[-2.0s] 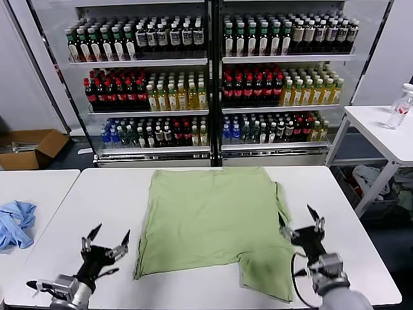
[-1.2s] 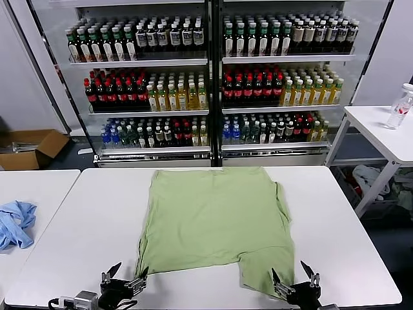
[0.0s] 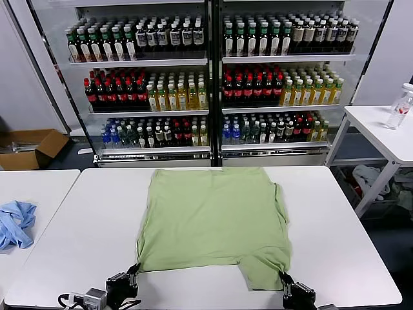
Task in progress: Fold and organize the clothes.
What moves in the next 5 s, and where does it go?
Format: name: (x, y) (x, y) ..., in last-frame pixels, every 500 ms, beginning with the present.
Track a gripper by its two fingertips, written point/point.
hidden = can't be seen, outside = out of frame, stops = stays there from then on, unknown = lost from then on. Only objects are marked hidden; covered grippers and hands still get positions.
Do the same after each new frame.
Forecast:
light green shirt: (216, 223) (213, 231) (207, 236) (206, 221) (206, 216) (206, 216) (206, 216) (206, 216) (205, 217) (203, 223) (198, 238)
robot's left gripper: (137, 262)/(138, 263) (131, 277)/(132, 277) (117, 268)/(118, 268) (124, 236)/(125, 236) (134, 223)/(135, 224) (122, 221)/(133, 223) (118, 238)/(141, 241) (121, 246)/(138, 247) (132, 247)/(135, 247) (126, 250)/(127, 250) (111, 279)/(113, 279)
robot's right gripper: (281, 268)/(279, 269) (280, 282)/(278, 282) (270, 256)/(268, 257) (264, 223)/(263, 223) (263, 216)/(262, 217) (273, 213)/(260, 216) (282, 233)/(257, 239) (276, 243)/(262, 245) (269, 245)/(267, 245) (270, 250)/(268, 250) (274, 269)/(272, 270)

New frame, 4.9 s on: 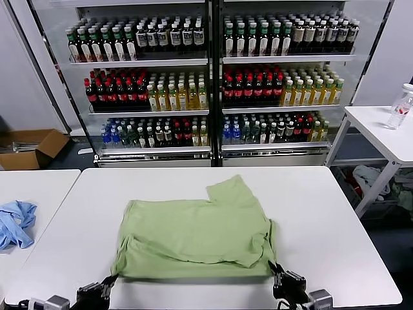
light green shirt: (198, 236) (197, 245) (197, 247) (197, 247) (197, 247) (197, 247) (197, 247) (197, 247) (196, 250) (196, 256) (195, 261)
robot's left gripper: (114, 275)/(115, 276) (105, 275)/(114, 278) (101, 232)/(125, 239) (106, 213)/(128, 217) (115, 205)/(135, 208) (119, 202)/(136, 205) (129, 207)/(134, 208) (129, 204)/(130, 204) (125, 208)/(126, 208) (123, 224)/(124, 224) (119, 232)/(120, 233)
robot's right gripper: (273, 266)/(271, 267) (286, 263)/(271, 267) (290, 212)/(264, 216) (263, 179)/(241, 182) (249, 174)/(229, 177) (245, 181)/(226, 184) (238, 183)/(229, 184) (237, 177)/(236, 177) (250, 188)/(248, 188) (258, 211)/(256, 211) (267, 227)/(265, 228)

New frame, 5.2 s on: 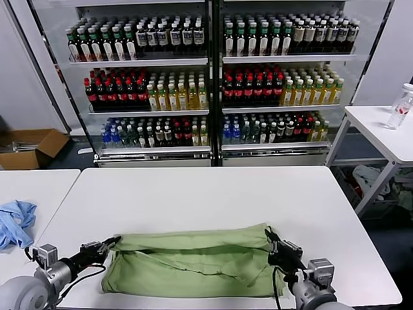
light green shirt: (195, 263) (194, 264) (194, 264) (194, 264) (194, 264) (190, 263) (172, 259) (155, 254) stops
robot's left gripper: (119, 236)/(120, 236) (118, 242)/(121, 243) (111, 236)/(126, 240) (103, 248)/(128, 247) (112, 255)/(123, 254) (113, 251)/(114, 251) (47, 223)/(49, 223) (123, 224)/(124, 224) (164, 229)/(168, 229) (153, 226)/(171, 227) (98, 241)/(124, 239)
robot's right gripper: (268, 232)/(266, 233) (266, 249)/(264, 249) (283, 239)/(266, 242) (294, 235)/(265, 240) (294, 238)/(265, 243) (294, 237)/(264, 242) (295, 230)/(265, 236) (299, 231)/(269, 236) (298, 232)/(269, 238) (293, 230)/(264, 237) (291, 232)/(262, 239)

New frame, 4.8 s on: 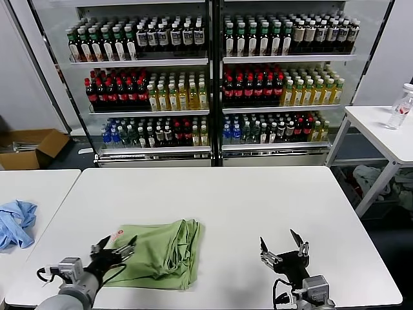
light green shirt: (152, 255) (152, 255) (145, 253) (106, 245) (66, 236) (88, 237) (125, 241) (162, 245) (169, 245) (168, 245) (187, 239)
robot's left gripper: (111, 236)/(136, 235) (97, 248)/(121, 245) (115, 250)/(124, 249) (112, 236)/(114, 236) (34, 211)/(36, 211) (130, 221)/(131, 222) (180, 218)/(183, 218) (174, 213)/(190, 215) (98, 208)/(126, 212) (75, 210)/(105, 213) (71, 211)/(101, 214)
robot's right gripper: (290, 231)/(262, 238) (289, 233)/(260, 240) (289, 233)/(260, 239) (291, 230)/(262, 237) (294, 228)/(265, 234) (301, 229)/(271, 235) (303, 226)/(273, 232) (283, 222)/(255, 228) (230, 235)/(205, 241) (212, 246)/(196, 249) (213, 228)/(211, 228)

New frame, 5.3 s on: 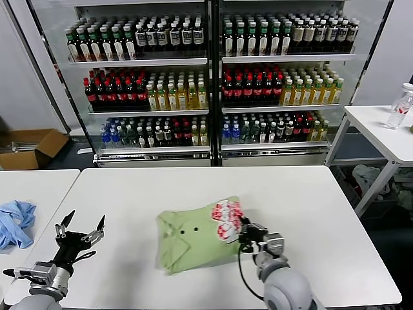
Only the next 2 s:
light green shirt: (201, 234) (214, 238) (222, 240) stops
robot's left gripper: (74, 211)/(103, 215) (83, 208)/(112, 214) (95, 195)/(124, 205) (96, 185)/(125, 196) (97, 186)/(127, 197)
robot's right gripper: (240, 216)/(239, 217) (271, 231)/(264, 232) (298, 208)/(274, 212) (308, 183)/(280, 189) (317, 179)/(290, 186)

